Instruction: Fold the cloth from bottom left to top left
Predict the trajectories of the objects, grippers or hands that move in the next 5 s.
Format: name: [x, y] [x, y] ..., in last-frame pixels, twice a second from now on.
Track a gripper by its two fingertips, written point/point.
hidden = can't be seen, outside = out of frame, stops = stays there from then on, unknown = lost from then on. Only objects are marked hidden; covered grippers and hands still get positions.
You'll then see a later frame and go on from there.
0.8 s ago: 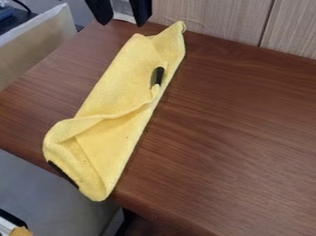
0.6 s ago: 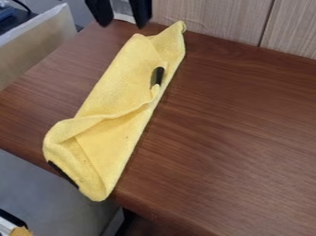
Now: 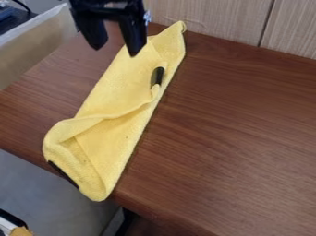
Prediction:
yellow cloth: [117, 112] [117, 112] [117, 112] [119, 113] [123, 110] [128, 101] [140, 80] [152, 64] [153, 64] [149, 64] [143, 62]
black robot gripper: [98, 48]/[133, 55] [72, 89]/[104, 100] [55, 127]/[81, 144] [61, 139]/[76, 152] [69, 126]/[80, 136] [83, 101]/[91, 108] [112, 62]/[121, 67] [132, 45]/[144, 49] [134, 53]/[157, 59] [128, 55]/[158, 63] [121, 38]/[153, 42]

